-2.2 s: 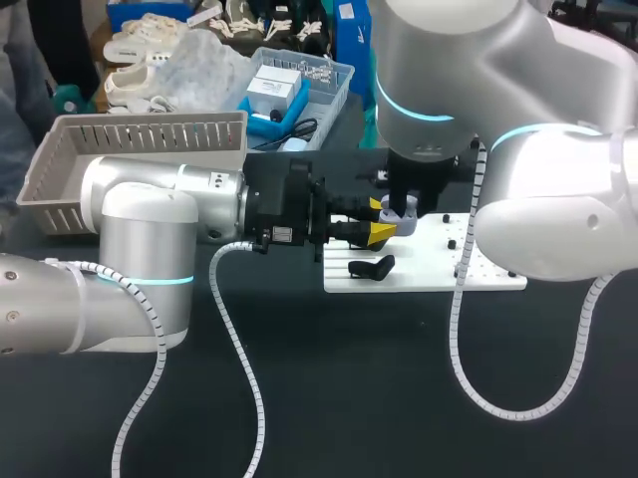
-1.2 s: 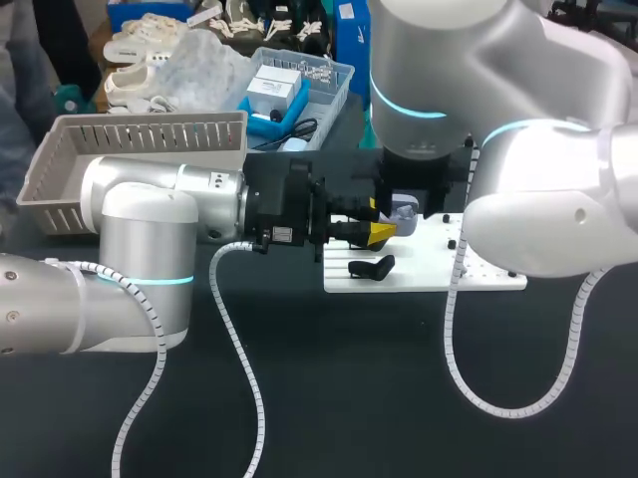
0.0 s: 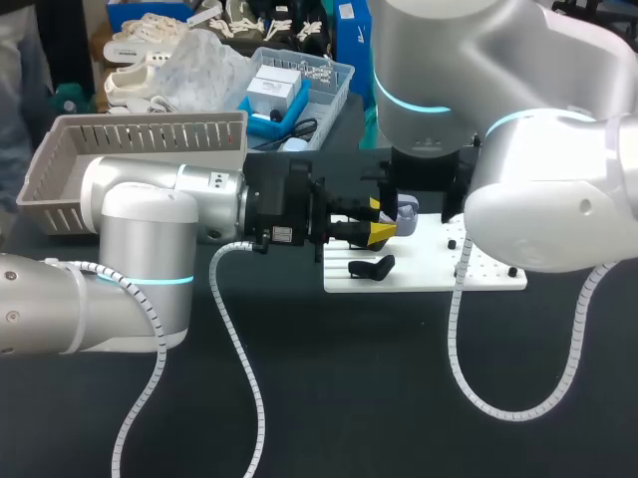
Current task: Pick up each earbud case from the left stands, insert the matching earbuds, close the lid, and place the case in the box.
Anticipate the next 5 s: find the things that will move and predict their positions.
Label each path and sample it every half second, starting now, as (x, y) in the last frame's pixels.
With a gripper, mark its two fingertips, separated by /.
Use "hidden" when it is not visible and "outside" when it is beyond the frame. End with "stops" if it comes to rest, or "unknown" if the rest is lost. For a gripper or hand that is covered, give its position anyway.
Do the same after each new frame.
robot's right gripper: (401, 216)/(444, 218) (401, 212)/(445, 214) (413, 198)/(463, 205) (456, 199)/(503, 209) (470, 222)/(505, 228) (471, 243)/(501, 245) (463, 258)/(493, 260) (456, 263)/(486, 269) (448, 262)/(481, 273) (450, 269)/(478, 278) (451, 269)/(474, 277)

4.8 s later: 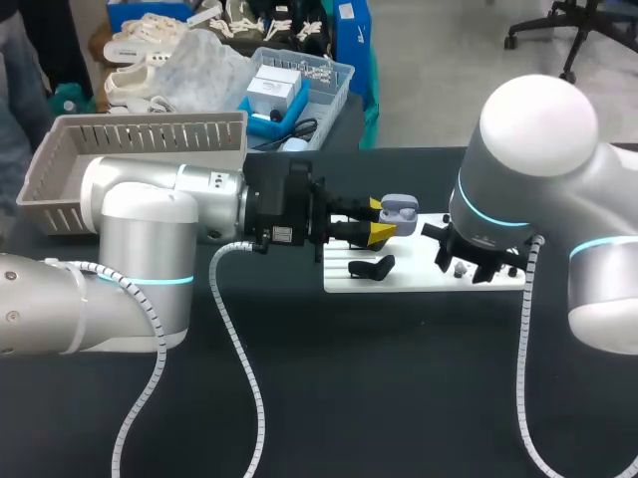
lavender earbud: (461, 268) (461, 268) (461, 268) (464, 264) (471, 258) (481, 244) (491, 218) (466, 192) (429, 182) (407, 186) (404, 186)
robot's right gripper: (450, 269)/(476, 278) (451, 270)/(472, 278) (451, 269)/(469, 276) (453, 270)/(469, 275) (457, 270)/(466, 273) (481, 248)/(489, 252) (490, 216)/(499, 221) (462, 190)/(471, 193) (426, 177)/(435, 178) (402, 183)/(411, 184) (402, 182)/(411, 183)

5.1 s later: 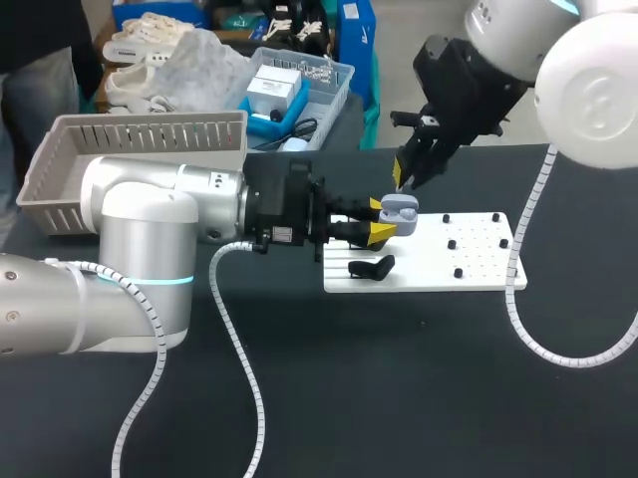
lavender earbud: (404, 186) (402, 192) (398, 200) (397, 206) (398, 211) (396, 212) stops
robot's right gripper: (403, 183)/(412, 184) (402, 192)/(410, 192) (396, 198)/(404, 197) (396, 204)/(405, 203) (398, 208)/(406, 208) (394, 209)/(403, 208) (392, 208)/(400, 207) (391, 207)/(400, 207) (390, 208)/(399, 208) (389, 211)/(398, 210) (384, 211)/(401, 210)

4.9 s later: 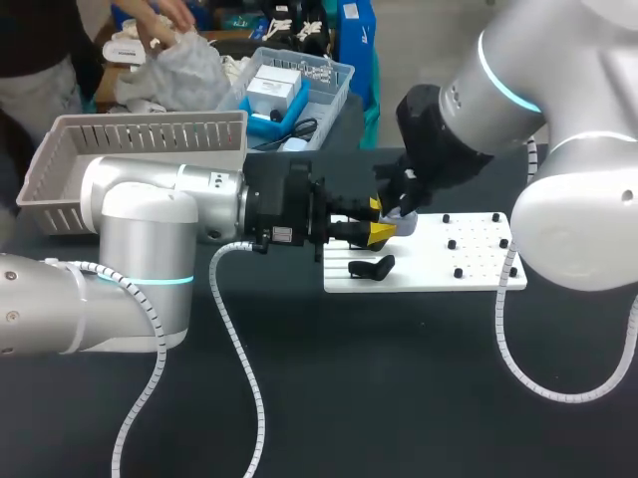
lavender earbud case: (399, 215) (399, 215) (399, 215) (399, 215) (399, 215) (399, 215) (399, 217) (398, 219) (398, 219) (406, 212) (404, 200)
robot's left gripper: (393, 216)/(394, 229) (393, 216)/(394, 229) (393, 216)/(394, 229) (393, 216)/(394, 229) (393, 216)/(394, 229) (393, 216)/(394, 229) (393, 216)/(394, 229) (393, 216)/(394, 229) (393, 216)/(394, 229) (401, 212)/(402, 225) (400, 195)/(402, 209)
robot's right gripper: (385, 211)/(401, 210) (380, 205)/(401, 203) (388, 194)/(425, 192) (394, 188)/(456, 194) (408, 182)/(469, 193) (409, 186)/(470, 198) (407, 193)/(469, 203) (407, 183)/(469, 192) (438, 181)/(498, 180) (476, 177)/(528, 173) (487, 174)/(538, 171)

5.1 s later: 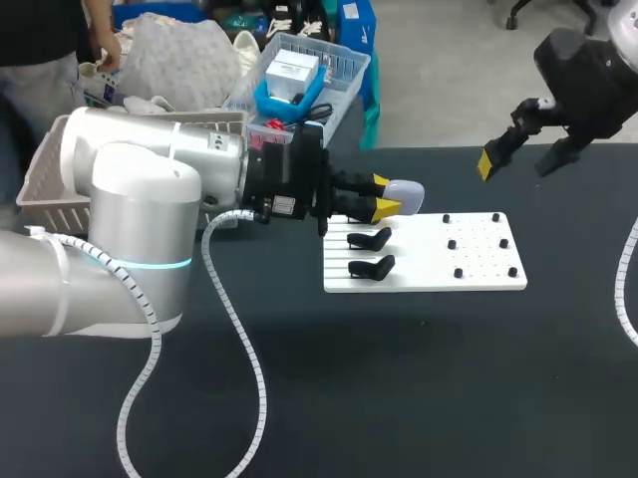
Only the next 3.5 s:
lavender earbud case: (403, 197) (357, 198) (308, 183) (258, 168) (223, 163) (192, 159) (199, 151) (204, 166)
robot's left gripper: (397, 194)/(398, 207) (350, 197)/(355, 208) (287, 191)/(296, 201) (246, 167)/(259, 176) (203, 169)/(216, 178) (181, 160)/(194, 169) (183, 146)/(193, 154) (192, 150)/(214, 169)

